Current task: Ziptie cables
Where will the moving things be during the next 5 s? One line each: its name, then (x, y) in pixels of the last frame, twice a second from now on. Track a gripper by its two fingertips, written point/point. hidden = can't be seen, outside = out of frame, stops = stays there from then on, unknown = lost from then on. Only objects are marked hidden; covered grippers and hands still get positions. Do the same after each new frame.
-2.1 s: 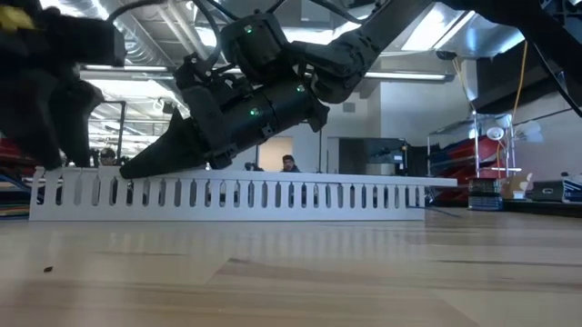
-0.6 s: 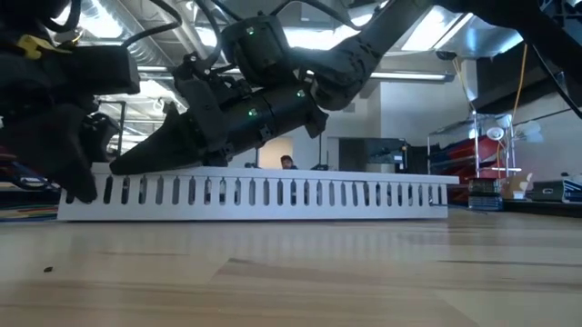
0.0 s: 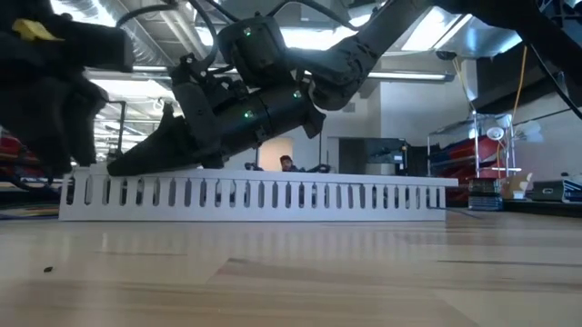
robot's left gripper: (94, 167)/(69, 170) (70, 197)/(48, 201) (82, 225)/(74, 225) (109, 222)/(105, 223) (117, 221)/(112, 221) (82, 199)/(58, 195) (94, 183)/(78, 182) (93, 183)/(74, 179) (102, 152)/(87, 148) (91, 197)/(68, 191) (87, 191)/(51, 182)

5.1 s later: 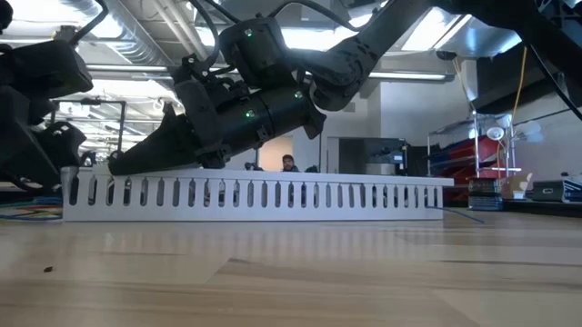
long gray duct cover: (272, 176) (274, 176) (274, 175) (273, 175) (270, 175) (264, 174) (260, 174) (262, 174) (263, 174) (263, 174) (258, 175)
robot's left gripper: (85, 191)/(47, 182) (89, 189)/(54, 180) (100, 187)/(79, 181) (98, 204)/(75, 205) (103, 214)/(79, 218) (103, 214)/(80, 218) (103, 214)/(80, 218) (103, 214)/(82, 215) (102, 214)/(81, 215) (103, 214)/(83, 215) (103, 221)/(76, 222)
robot's right gripper: (120, 174)/(134, 182) (120, 173)/(135, 183) (118, 169)/(134, 179) (116, 166)/(132, 177) (111, 160)/(127, 172) (98, 156)/(116, 169) (95, 155)/(114, 168) (111, 154)/(130, 173) (177, 116)/(184, 131) (215, 110)/(216, 121) (215, 114)/(216, 121)

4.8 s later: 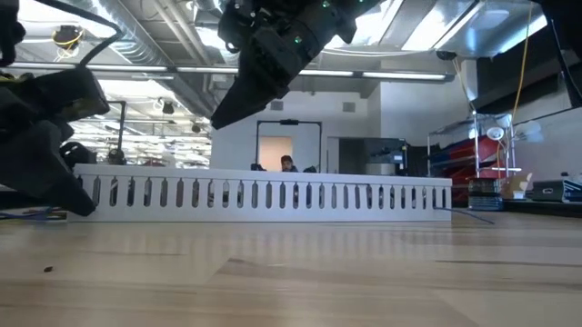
robot's left gripper: (103, 219)/(83, 220) (83, 192)/(12, 175) (119, 97)/(69, 62) (179, 81)/(160, 57) (177, 92)/(167, 67) (162, 87)/(149, 59) (157, 105)/(139, 78) (159, 103)/(142, 78) (159, 106)/(147, 83) stops
robot's right gripper: (215, 113)/(216, 121) (221, 115)/(222, 120) (269, 65)/(266, 76) (312, 89)/(315, 101) (373, 66)/(372, 84) (412, 60)/(410, 79) (436, 71)/(420, 93) (443, 86)/(431, 105) (456, 78)/(443, 99) (451, 86)/(441, 104) (451, 86)/(441, 104)

